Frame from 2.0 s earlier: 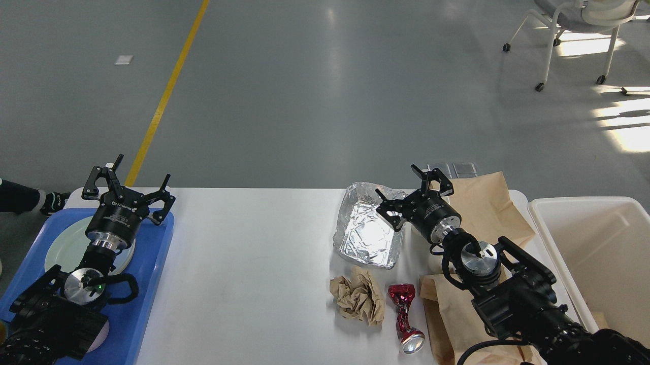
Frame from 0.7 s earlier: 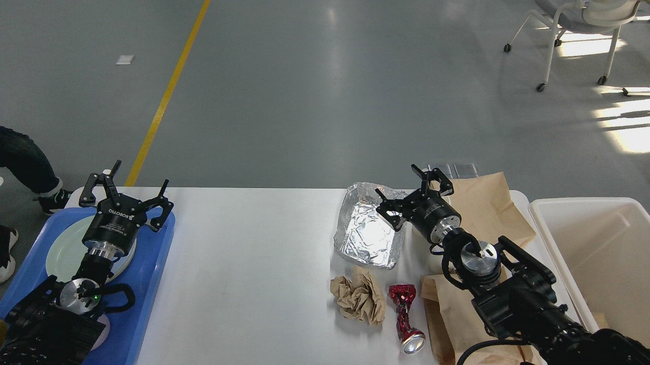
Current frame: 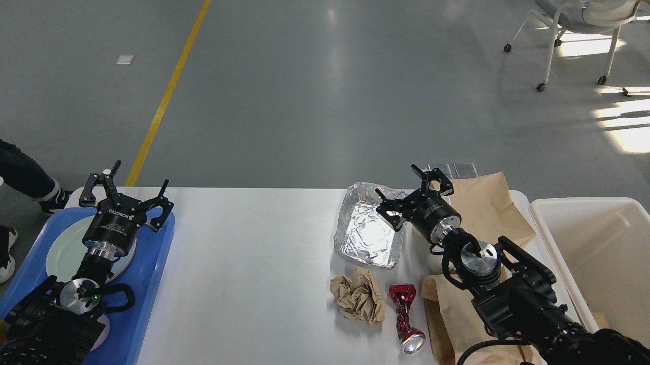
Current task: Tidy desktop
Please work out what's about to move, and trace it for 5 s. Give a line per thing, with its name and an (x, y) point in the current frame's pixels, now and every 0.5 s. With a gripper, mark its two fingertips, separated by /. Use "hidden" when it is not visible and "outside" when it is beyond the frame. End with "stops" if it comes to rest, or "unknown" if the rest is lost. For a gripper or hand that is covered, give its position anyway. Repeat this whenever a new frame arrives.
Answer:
robot's right gripper: (412, 166)/(379, 188) (423, 159)/(390, 182) (432, 156)/(399, 178) (438, 159)/(405, 181) (486, 161)/(451, 183) (504, 131)/(471, 160) (482, 145)/(484, 181) (500, 184)/(532, 205) (491, 194)/(535, 199) (473, 201)/(515, 223) (467, 224)/(506, 234)

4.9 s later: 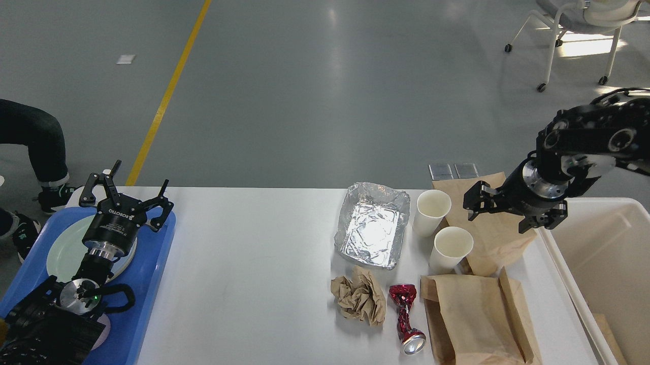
white paper cup: (450, 249) (450, 249) (458, 254) (454, 236) (477, 156) (579, 150) (634, 261) hidden hidden hidden hidden
robot's right gripper: (470, 215)/(515, 226) (460, 242)/(490, 249) (476, 259)/(478, 259) (468, 237)/(468, 237) (504, 132)/(504, 132) (596, 138)/(596, 138) outside (620, 247)/outside (508, 155)/(552, 171) (446, 170)/(495, 177) (421, 204)/(464, 217)

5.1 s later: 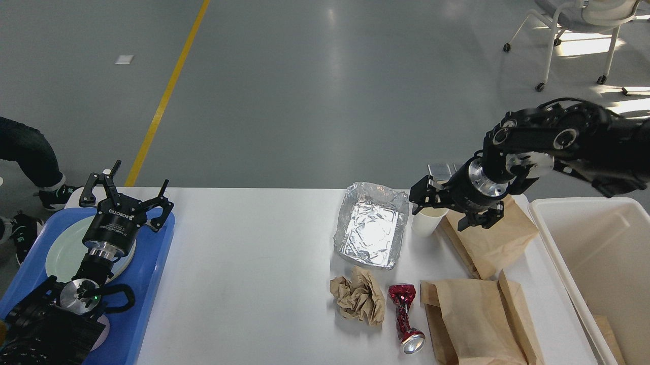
aluminum foil tray: (372, 225) (372, 225) (372, 225) (372, 225) (374, 226) (365, 195) (430, 86) (544, 108) (626, 232) (598, 304) (604, 308)
robot's right gripper: (416, 209)/(458, 223) (395, 232)/(432, 246) (391, 244)/(426, 259) (402, 250)/(412, 255) (399, 248)/(399, 248) (389, 221)/(389, 221) (459, 101)/(459, 101) (597, 154)/(597, 154) outside (649, 256)/outside (529, 169)/(574, 187)

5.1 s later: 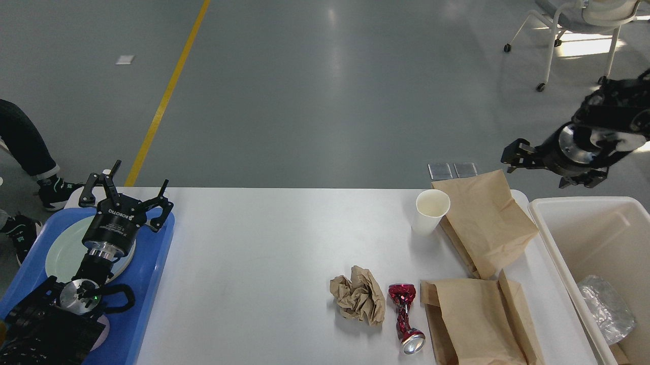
white paper cup: (431, 212) (431, 212) (431, 212) (431, 212) (431, 214) (430, 217) (433, 179) (471, 104) (616, 196) (627, 266) hidden
robot's right gripper: (509, 168)/(556, 182) (464, 185)/(517, 189) (457, 203)/(497, 222) (440, 202)/(474, 224) (441, 217)/(457, 227) (444, 226)/(444, 226) (445, 182)/(445, 182) (486, 100)/(486, 100) (639, 208)/(639, 208) (646, 250)/outside (604, 213)/(644, 246)

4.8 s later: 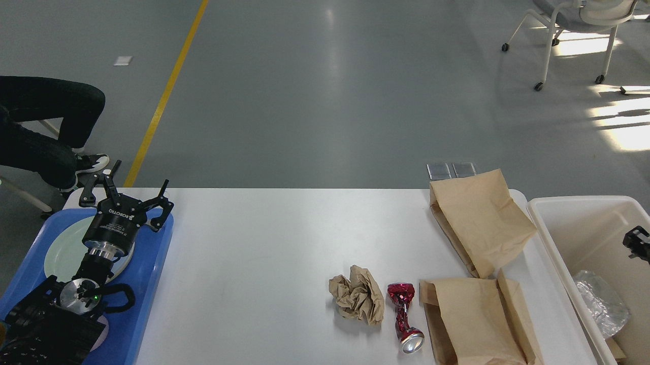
brown paper bag: (484, 223) (484, 223) (484, 223) (484, 223) (484, 223) (483, 223) (477, 224) (473, 189) (498, 161) (572, 188) (643, 221)
robot's right gripper: (626, 244)/outside (537, 161)/(582, 183) (461, 151)/(515, 164) (497, 203)/(538, 226) (513, 229)/(544, 259) (512, 225)/(539, 254) (504, 241)/(504, 241) (498, 218)/(498, 218) (514, 128)/(514, 128) (593, 114)/(593, 114) outside

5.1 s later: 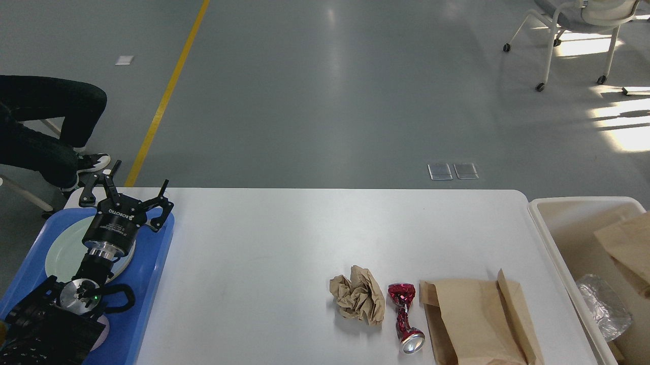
brown paper bag: (646, 253) (636, 290) (626, 327) (625, 333) stops
brown paper bag: (480, 323) (480, 323) (480, 323) (480, 323) (480, 323) (480, 323) (489, 323) (493, 291) (514, 203) (572, 158) (628, 231)
robot's right gripper: outside outside (522, 144)/(565, 164) (447, 162)/(500, 172) (466, 256)/(516, 262) (500, 301)/(546, 306) (524, 307)/(527, 307) (526, 273)/(526, 273) (545, 144)/(545, 144) (620, 145)/(620, 145) outside

